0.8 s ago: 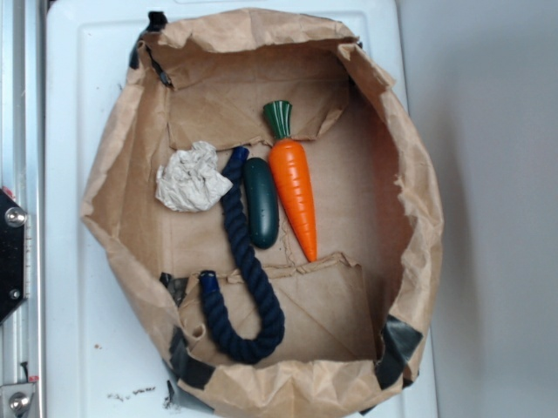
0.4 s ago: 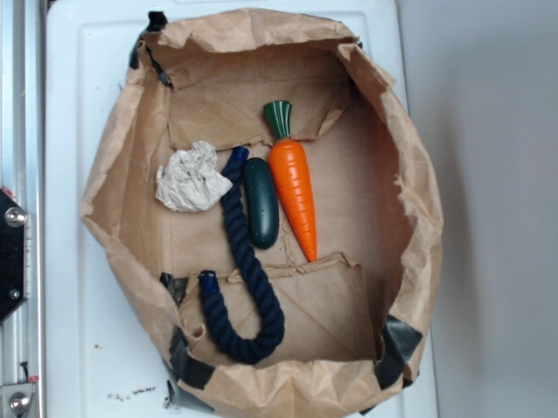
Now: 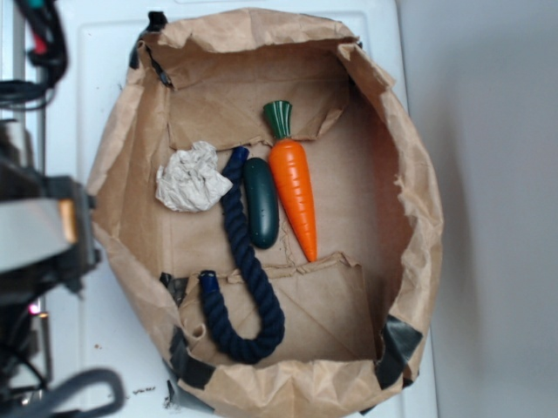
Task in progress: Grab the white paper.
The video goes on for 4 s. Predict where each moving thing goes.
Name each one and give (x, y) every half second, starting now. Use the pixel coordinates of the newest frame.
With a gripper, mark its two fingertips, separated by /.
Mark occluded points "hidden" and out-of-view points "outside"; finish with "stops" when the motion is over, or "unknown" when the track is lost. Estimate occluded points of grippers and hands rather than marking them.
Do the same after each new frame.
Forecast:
crumpled white paper: (192, 178) (192, 178) (192, 178) (192, 178) (192, 178) (192, 178) (192, 178) (197, 177) (209, 179)
black robot gripper: outside outside (180, 223)/(208, 131) (181, 223)/(208, 134) (183, 216)/(206, 141) (186, 208)/(204, 149) (188, 200)/(202, 157) (195, 199)/(206, 160) (211, 202)/(221, 164)

